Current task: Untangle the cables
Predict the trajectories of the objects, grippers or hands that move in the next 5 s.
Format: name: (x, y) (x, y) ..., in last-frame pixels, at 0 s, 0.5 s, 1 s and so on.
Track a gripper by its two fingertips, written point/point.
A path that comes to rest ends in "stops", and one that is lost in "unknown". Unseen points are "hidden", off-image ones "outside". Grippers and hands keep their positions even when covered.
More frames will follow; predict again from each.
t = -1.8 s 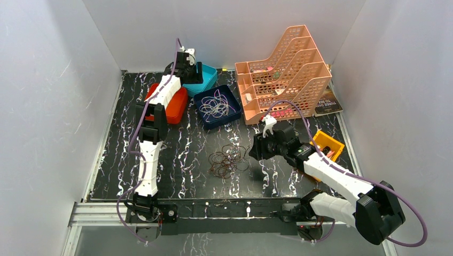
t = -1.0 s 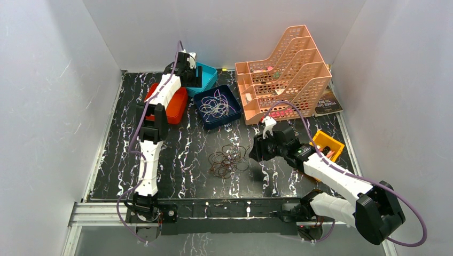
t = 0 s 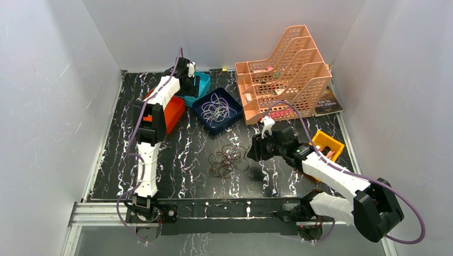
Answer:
teal tray: (193, 88) (192, 90) (192, 92) (191, 94) (191, 95) (190, 98) (190, 100) (187, 110) (184, 112) (180, 110) (180, 110)
red-orange tray: (163, 111) (163, 113) (162, 116) (162, 117) (161, 119) (160, 120) (158, 122) (150, 130) (146, 133) stops
white cable: (217, 110) (217, 110) (217, 111) (217, 111) (217, 111) (217, 111) (218, 112) (218, 116) stops
robot's left gripper: (185, 96)/(196, 97) (181, 102)/(192, 103) (179, 112)/(190, 113) (182, 91)/(195, 92) (191, 99)/(203, 100) (191, 108)/(202, 109) (188, 114)/(200, 114) (187, 124)/(199, 123) (184, 113)/(198, 113) (198, 145)/(212, 147) (202, 160)/(214, 162)
robot's right gripper: (247, 154)/(254, 151) (247, 154)/(254, 151) (247, 154)/(254, 151) (247, 154)/(254, 151) (247, 154)/(255, 151) (247, 154)/(255, 151) (247, 154)/(254, 151) (247, 155)/(254, 151) (249, 151)/(257, 148) stops

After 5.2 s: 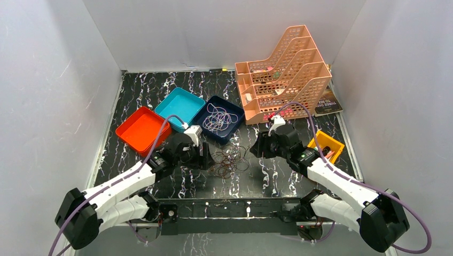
thin black cable: (227, 160) (227, 160) (227, 160) (225, 157) (221, 152) (215, 146) (213, 135) (210, 122) (208, 110) (199, 103) (191, 102)
thin brown cable: (224, 163) (224, 163) (224, 163) (222, 160) (220, 154) (215, 149) (211, 153) (207, 160) (203, 166) stops
dark tangled cable: (229, 161) (229, 161) (229, 160) (229, 159) (225, 157) (220, 155) (216, 156) (214, 158) (211, 160) (212, 160) (215, 161)
robot's left gripper: (203, 161)/(215, 163) (211, 161)/(218, 162) (215, 162)/(215, 162) (213, 150)/(214, 150) (210, 131)/(211, 132) (211, 125)/(212, 125) (216, 124)/(217, 125) (213, 103)/(214, 103) (204, 75)/(205, 76) (198, 54)/(199, 54) (199, 62)/(200, 62)
robot's right gripper: (250, 149)/(259, 148) (250, 149)/(259, 148) (250, 149)/(259, 147) (251, 139)/(262, 136) (239, 142)/(247, 134) (224, 136)/(230, 126) (210, 130)/(219, 121) (203, 144)/(212, 135) (211, 158)/(220, 150) (216, 165)/(225, 158) (226, 161)/(236, 153)

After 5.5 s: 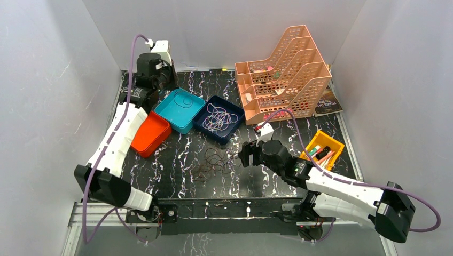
thin black cable: (183, 100) (179, 101) (182, 108) (182, 111) (179, 109) stops
robot's left gripper: (177, 78)/(177, 78) (173, 83)/(174, 83) (176, 93)/(176, 93) (173, 100)/(182, 99) (168, 95)/(180, 94) (172, 116)/(185, 114) (189, 149)/(201, 148) (194, 162)/(206, 162) (196, 167)/(204, 167) (198, 169)/(206, 170) (195, 170)/(204, 171)
robot's right gripper: (239, 153)/(254, 147) (243, 152)/(260, 146) (244, 159)/(261, 153) (244, 160)/(261, 154) (243, 160)/(261, 153) (240, 159)/(257, 151) (238, 160)/(255, 153) stops

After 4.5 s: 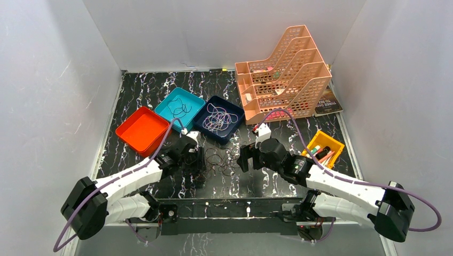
thin brown cable: (205, 169) (205, 169) (205, 169) (205, 168) (204, 161) (202, 150) (202, 141) (202, 133) (202, 125) (200, 114) (198, 103)
robot's left gripper: (198, 168)/(206, 168) (195, 168)/(205, 169) (195, 174)/(205, 175) (201, 173)/(201, 173) (199, 155)/(200, 156) (198, 139)/(198, 139) (198, 129)/(199, 129) (202, 121)/(202, 122) (197, 107)/(198, 107) (197, 94)/(198, 94) (198, 90)/(199, 90)
robot's right gripper: (237, 160)/(254, 153) (236, 161)/(252, 154) (236, 161)/(252, 154) (236, 161)/(252, 154) (235, 158)/(251, 150) (221, 150)/(235, 141) (209, 152)/(219, 138) (200, 145)/(207, 134) (209, 155)/(211, 152) (220, 170)/(221, 169) (228, 167)/(232, 162)

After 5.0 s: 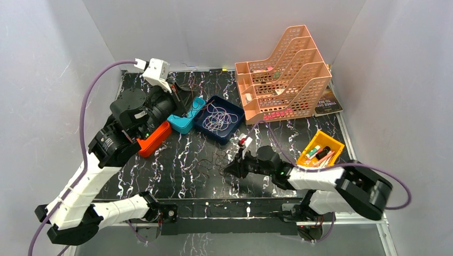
thin brown cable: (198, 103) (201, 102) (209, 101) (216, 108) (220, 113) (223, 117) (236, 122) (253, 126) (256, 130) (243, 143) (236, 150)
robot's left gripper: (197, 90)/(198, 90) (201, 91)/(202, 91) (213, 99)/(214, 99) (220, 103)/(220, 103) (224, 104)/(224, 104) (217, 107)/(217, 108) (212, 122)/(213, 123) (195, 131)/(201, 132) (201, 130)/(212, 133) (216, 128)/(221, 132) (223, 127)/(227, 131)
robot's right gripper: (224, 168)/(225, 167) (236, 156)/(245, 147) (229, 147)/(238, 130) (221, 136)/(231, 115) (210, 130)/(218, 110) (218, 115)/(218, 115) (237, 122)/(237, 122) (250, 118)/(250, 118) (244, 125)/(244, 125) (226, 132)/(226, 132) (221, 135)/(221, 135)

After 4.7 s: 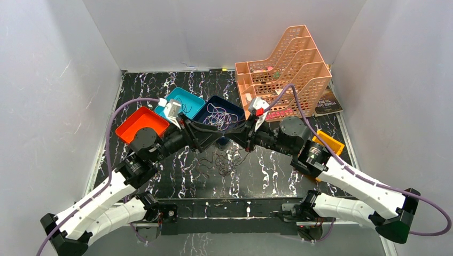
thin brown cable: (237, 149) (235, 150) (233, 151) (231, 150) (233, 149) (240, 139) (208, 123) (192, 120) (194, 118) (202, 99) (205, 74)
robot's left gripper: (218, 127)/(222, 132) (223, 126)/(227, 130) (225, 127)/(226, 128) (224, 127)/(224, 127) (220, 127)/(220, 127) (196, 121)/(197, 121) (189, 119)/(189, 119) (187, 115)/(187, 115) (187, 115)/(187, 115) (192, 98)/(193, 98) (198, 83)/(199, 83)
robot's right gripper: (224, 133)/(224, 133) (220, 136)/(220, 136) (219, 138)/(219, 138) (221, 141)/(223, 136) (226, 133)/(226, 133) (246, 127)/(246, 127) (242, 135)/(242, 135) (234, 137)/(236, 134) (234, 131)/(235, 130) (228, 157)/(235, 144) (225, 156)/(229, 140)

